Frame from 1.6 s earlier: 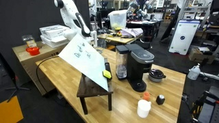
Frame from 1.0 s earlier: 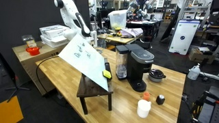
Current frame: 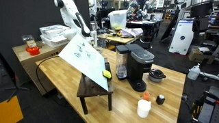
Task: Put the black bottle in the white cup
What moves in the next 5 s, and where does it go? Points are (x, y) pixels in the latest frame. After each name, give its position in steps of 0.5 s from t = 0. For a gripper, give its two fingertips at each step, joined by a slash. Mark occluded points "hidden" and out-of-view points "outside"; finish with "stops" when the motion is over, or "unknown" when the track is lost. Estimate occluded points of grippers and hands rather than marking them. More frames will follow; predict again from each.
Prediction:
gripper: (195, 38)/(200, 40) (193, 37)/(198, 39) (178, 47)/(180, 51) (176, 52)/(177, 56) (173, 56)/(175, 60) (171, 68)/(173, 74) (171, 69)/(174, 75) (174, 73)/(177, 81) (176, 81)/(182, 90) (176, 80)/(181, 89) (169, 84)/(174, 93)

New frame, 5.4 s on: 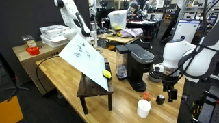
black bottle with silver cap: (160, 100) (159, 99) (159, 100) (159, 100) (159, 100) (160, 97) (160, 94) (163, 93) (153, 88) (146, 92) (145, 96)
gripper: (164, 91)/(170, 101) (158, 93)/(163, 103) (157, 91)/(161, 100) (158, 93)/(162, 102) (158, 96)/(162, 104) (159, 99)/(160, 103) (159, 93)/(161, 97) (162, 91)/(165, 96) (151, 86)/(153, 91) (145, 90)/(147, 96) (142, 95)/(145, 100)

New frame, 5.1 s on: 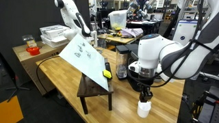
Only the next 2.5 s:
black bottle with silver cap: (144, 97) (147, 101) (147, 105) (146, 108) (146, 109) (146, 109)
gripper: (142, 95)/(145, 100) (146, 99)/(148, 104) (145, 102)/(147, 107) (144, 101)/(147, 107) (144, 97)/(149, 108) (153, 91)/(158, 103)

